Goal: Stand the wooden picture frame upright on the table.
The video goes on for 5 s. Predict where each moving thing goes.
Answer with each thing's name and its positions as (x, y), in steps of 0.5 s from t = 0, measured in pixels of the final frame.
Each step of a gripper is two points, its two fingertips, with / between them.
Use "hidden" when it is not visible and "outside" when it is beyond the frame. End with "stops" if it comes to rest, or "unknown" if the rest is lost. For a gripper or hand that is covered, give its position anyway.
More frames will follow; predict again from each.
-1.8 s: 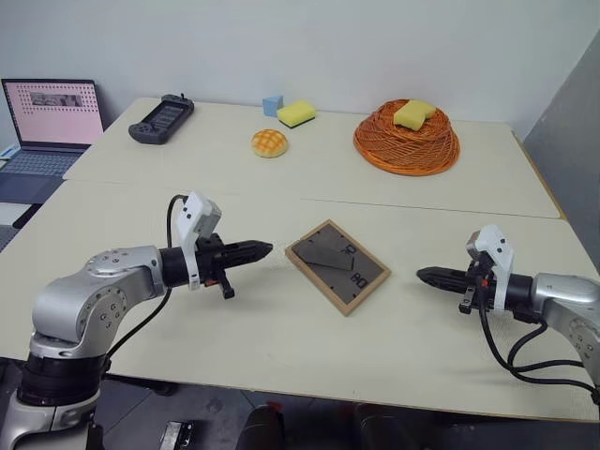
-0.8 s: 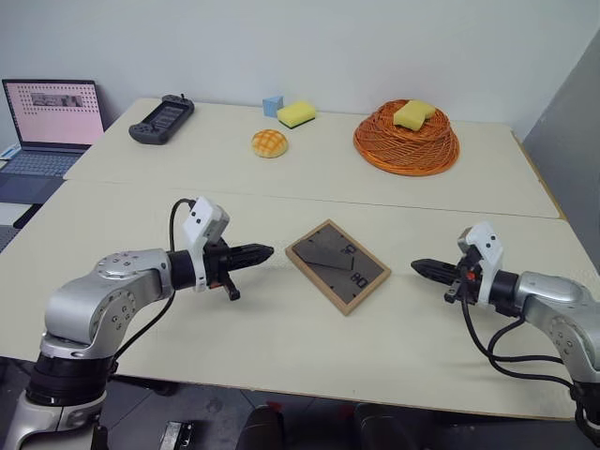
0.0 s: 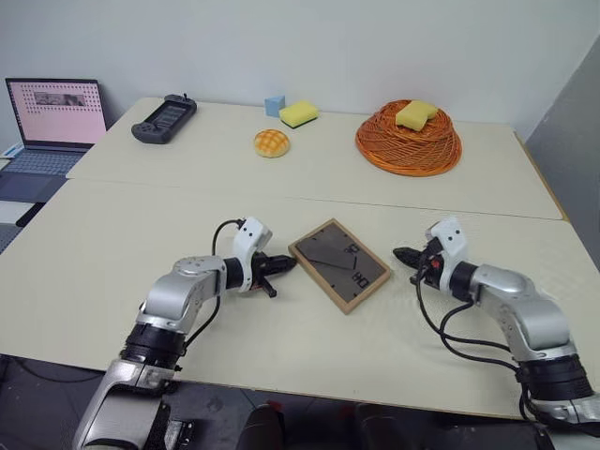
left gripper: (296, 262)/(294, 260) (301, 260)/(299, 257) (308, 248)/(306, 245) (310, 246)/(308, 243) (306, 259)/(303, 258) (297, 261)/(293, 263) (297, 247)/(290, 252) (301, 254)/(291, 264) (305, 267)/(293, 279) (307, 277)/(294, 289) (305, 284)/(290, 295)
right gripper: (393, 251)/(395, 249) (375, 276)/(377, 273) (372, 277)/(374, 274) (379, 276)/(381, 273) (393, 274)/(395, 271) (401, 271)/(403, 268) (399, 269)/(401, 267) (404, 271)/(406, 269) (401, 270)/(403, 267) (391, 270)/(393, 268) (381, 274)/(383, 271)

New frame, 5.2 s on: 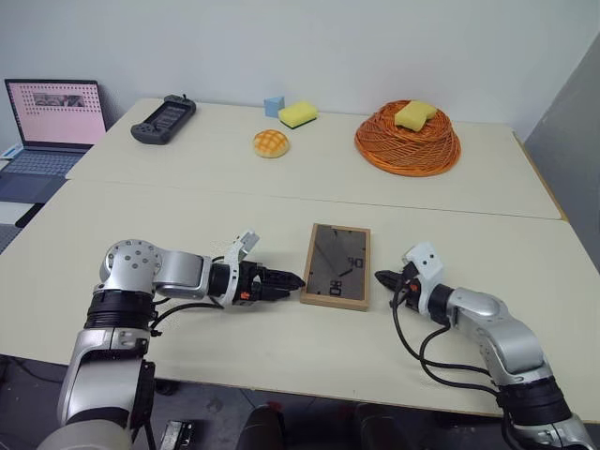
wooden picture frame: (337, 267) (331, 266) (325, 265) (321, 265) (312, 263) (313, 261) (316, 255) (314, 212) (328, 191) (328, 199) (328, 203)
left gripper: (306, 284)/(291, 293) (306, 282)/(291, 292) (306, 279)/(291, 292) (306, 280)/(291, 292) (306, 279)/(291, 292) (304, 277)/(293, 286) (302, 272)/(296, 277) (300, 232)/(295, 237) (304, 225)/(298, 230) (301, 232)/(295, 230) (300, 236)/(293, 231)
right gripper: (374, 275)/(376, 272) (366, 271)/(367, 269) (357, 268)/(359, 265) (353, 270)/(355, 267) (345, 268)/(347, 265) (346, 267)/(347, 264) (347, 265)/(349, 262) (362, 266)/(364, 264) (390, 252)/(392, 249) (361, 217)/(363, 215) (342, 201)/(348, 195)

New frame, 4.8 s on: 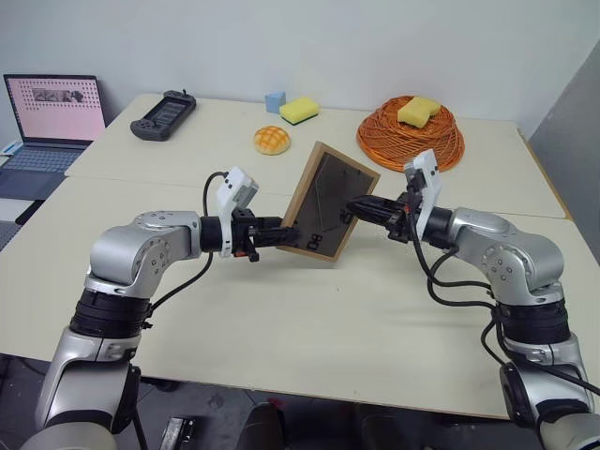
wooden picture frame: (328, 202) (327, 205) (325, 204) (325, 201) (325, 200) (325, 203) (334, 211) (339, 222) (338, 229) (336, 235) (337, 234)
left gripper: (300, 235)/(293, 230) (299, 238)/(292, 233) (298, 235)/(291, 230) (299, 231)/(292, 226) (300, 231)/(294, 229) (302, 233)/(296, 236) (312, 237)/(304, 242) (317, 246)/(309, 250) (315, 251)/(307, 255) (311, 257)/(303, 261) (311, 256)/(304, 259)
right gripper: (346, 206)/(350, 202) (336, 194)/(345, 185) (333, 203)/(342, 194) (335, 210)/(344, 202) (365, 220)/(375, 209) (395, 224)/(407, 202) (378, 211)/(391, 179) (371, 207)/(380, 175) (370, 216)/(376, 185) (367, 221)/(372, 193) (364, 220)/(366, 201)

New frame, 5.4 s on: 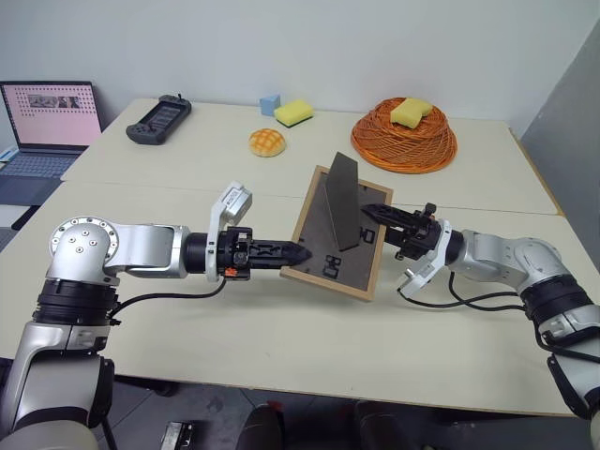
wooden picture frame: (338, 233) (337, 234) (335, 236) (337, 213) (344, 180) (355, 190) (357, 206) (359, 220) (351, 227) (347, 231) (347, 231)
left gripper: (312, 254)/(305, 258) (313, 249)/(301, 258) (309, 235)/(292, 246) (292, 227)/(273, 227) (279, 231)/(254, 216) (279, 222)/(252, 207) (285, 220)/(258, 205) (291, 226)/(264, 210) (292, 236)/(269, 221) (294, 242)/(273, 226) (297, 240)/(275, 224)
right gripper: (361, 218)/(361, 208) (360, 220)/(360, 209) (358, 223)/(358, 213) (358, 211)/(360, 198) (354, 200)/(361, 187) (346, 219)/(357, 212) (347, 234)/(359, 227) (350, 253)/(361, 246) (344, 259)/(355, 251) (340, 262)/(352, 255) (340, 262)/(352, 255)

